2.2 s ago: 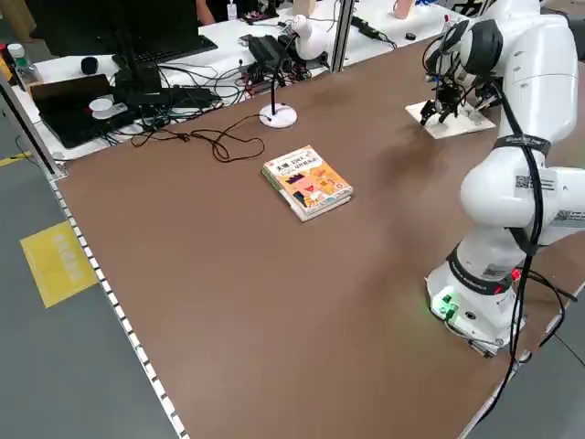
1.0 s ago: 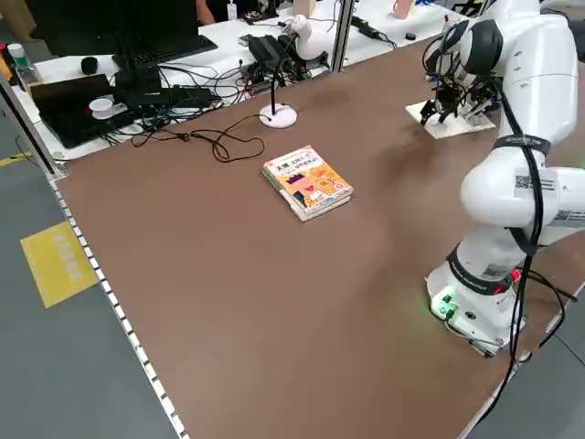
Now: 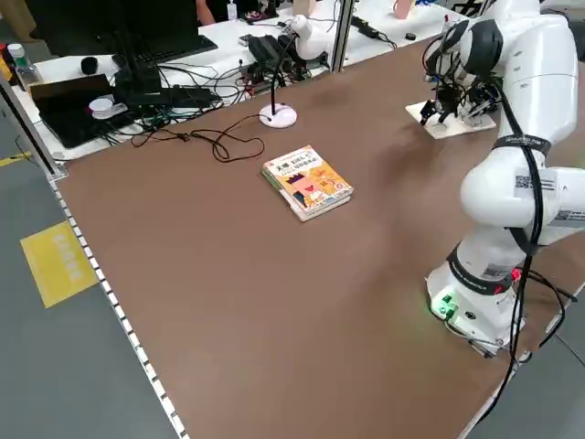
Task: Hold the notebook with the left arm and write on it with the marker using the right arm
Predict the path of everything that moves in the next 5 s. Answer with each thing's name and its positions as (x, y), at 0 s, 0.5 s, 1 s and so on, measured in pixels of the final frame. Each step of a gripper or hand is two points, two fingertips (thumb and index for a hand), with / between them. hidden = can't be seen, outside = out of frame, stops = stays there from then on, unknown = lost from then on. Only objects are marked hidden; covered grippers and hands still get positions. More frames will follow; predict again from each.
marker pen: (475, 109) (476, 102) (482, 95) (487, 87) (491, 80) (494, 75) (497, 70) (496, 66) (490, 65) (486, 65) (484, 66)
left gripper: (422, 124)/(441, 122) (422, 124)/(441, 122) (421, 120)/(440, 117) (419, 115)/(438, 112) (415, 105)/(434, 102) (405, 88)/(425, 83) (395, 70)/(415, 65) (384, 52)/(405, 47) (371, 34)/(394, 31) (352, 22)/(376, 19) (327, 14)/(354, 10)
right gripper: (473, 108)/(478, 111) (473, 102)/(479, 104) (479, 94)/(484, 96) (484, 86)/(490, 88) (488, 79)/(494, 81) (491, 75)/(497, 74) (494, 70)/(499, 68) (492, 66)/(498, 63) (485, 64)/(492, 62) stops

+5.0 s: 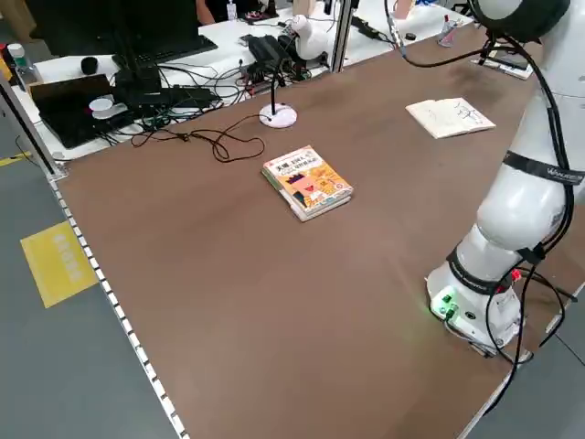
left gripper: (327, 14)/(354, 10) (299, 21)/(329, 16) (286, 27)/(318, 22) (294, 31)/(325, 26) (303, 35)/(333, 29) (309, 37)/(339, 32) (314, 38)/(345, 35) (318, 43)/(348, 38) (324, 28)/(356, 24) (331, 17)/(363, 14) (336, 14)/(370, 10)
right gripper: (481, 64)/(488, 61) (481, 60)/(494, 54) (480, 55)/(498, 47) (479, 47)/(499, 40) (477, 40)/(499, 32) (482, 32)/(503, 27) (487, 24)/(507, 22) (490, 22)/(510, 20) (490, 23)/(509, 23) stops

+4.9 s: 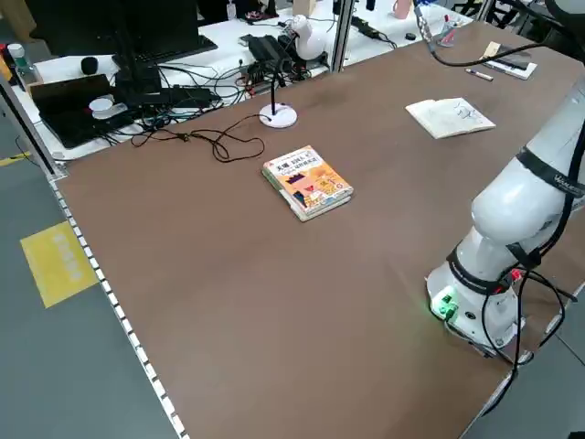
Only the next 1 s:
human hand: outside (533, 432)/(530, 437) (521, 414)/(523, 423)

